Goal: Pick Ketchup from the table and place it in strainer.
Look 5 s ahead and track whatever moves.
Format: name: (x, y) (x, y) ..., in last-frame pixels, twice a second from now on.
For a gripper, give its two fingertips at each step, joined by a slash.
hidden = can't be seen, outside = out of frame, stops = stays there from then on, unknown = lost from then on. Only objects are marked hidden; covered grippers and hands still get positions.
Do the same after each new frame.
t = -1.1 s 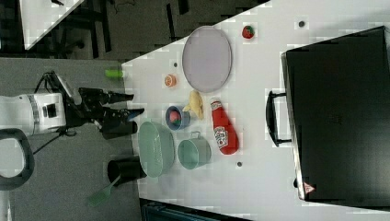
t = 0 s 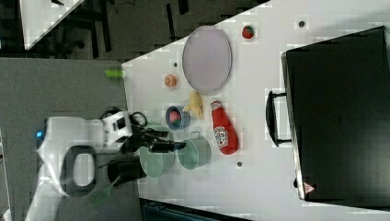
red ketchup bottle: (224, 128) (224, 128) (224, 128) (222, 128) (204, 129) (187, 129) (167, 132) (146, 142) (150, 146) (154, 151) (157, 154)
black robot gripper: (186, 145)/(173, 138) (202, 141)/(192, 135) (218, 137)/(210, 132) (230, 133)/(225, 129) (213, 133)/(208, 130) (196, 134)/(191, 131) (177, 136)/(172, 134) (154, 146)/(150, 144) (157, 151)/(153, 148) (159, 155)/(156, 153) (157, 155)/(154, 152)

